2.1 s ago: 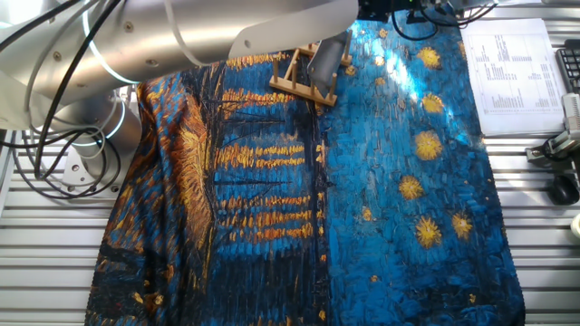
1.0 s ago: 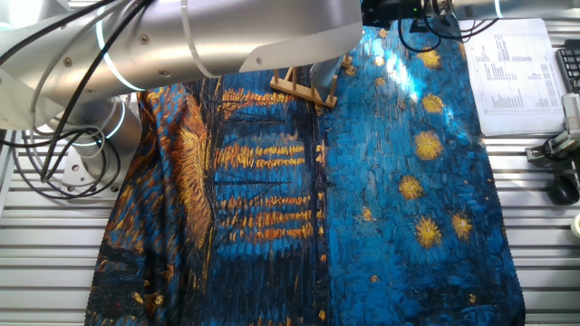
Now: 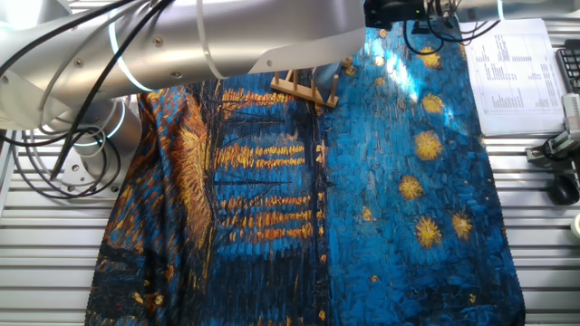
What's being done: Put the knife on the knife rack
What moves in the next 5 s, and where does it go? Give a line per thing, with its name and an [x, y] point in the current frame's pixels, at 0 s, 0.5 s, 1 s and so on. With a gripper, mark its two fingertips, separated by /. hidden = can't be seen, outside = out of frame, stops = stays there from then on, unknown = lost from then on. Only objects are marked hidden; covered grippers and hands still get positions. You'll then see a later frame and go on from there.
gripper: [336, 11]/[340, 17] [333, 12]/[338, 18] [334, 13]/[338, 19] [334, 13]/[338, 20] [334, 14]/[338, 20] [334, 14]/[338, 20] [332, 10]/[341, 23] [332, 7]/[343, 24] [331, 7]/[342, 24] [331, 1]/[342, 19] outside/[344, 11]

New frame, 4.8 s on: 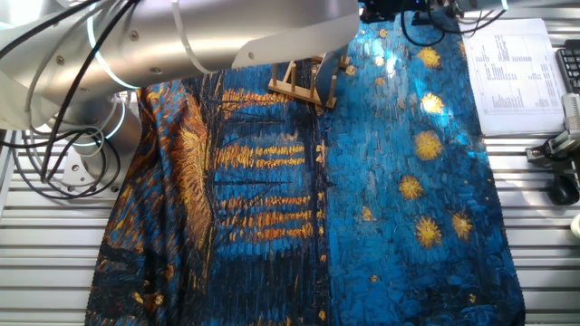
gripper: outside/[343, 14] outside/[345, 8] outside/[360, 6] [377, 3]/[383, 13] [390, 19]/[391, 20] [396, 21]/[396, 21] [397, 39]/[397, 39] [396, 69]/[396, 69] [396, 78]/[396, 78] [398, 78]/[398, 78] [397, 96]/[397, 96]

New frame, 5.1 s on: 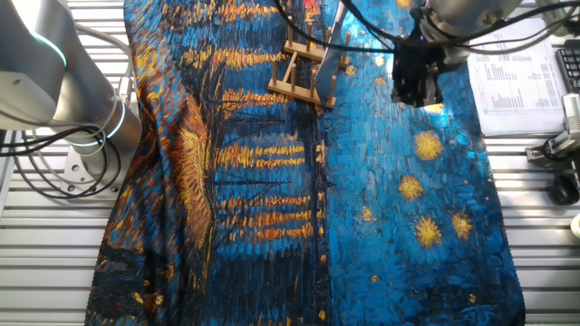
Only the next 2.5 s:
gripper: [396, 99]/[396, 99] [396, 105]/[396, 105] [393, 112]/[393, 112] [393, 115]/[393, 115] [387, 123]/[387, 123] [384, 127]/[384, 127]

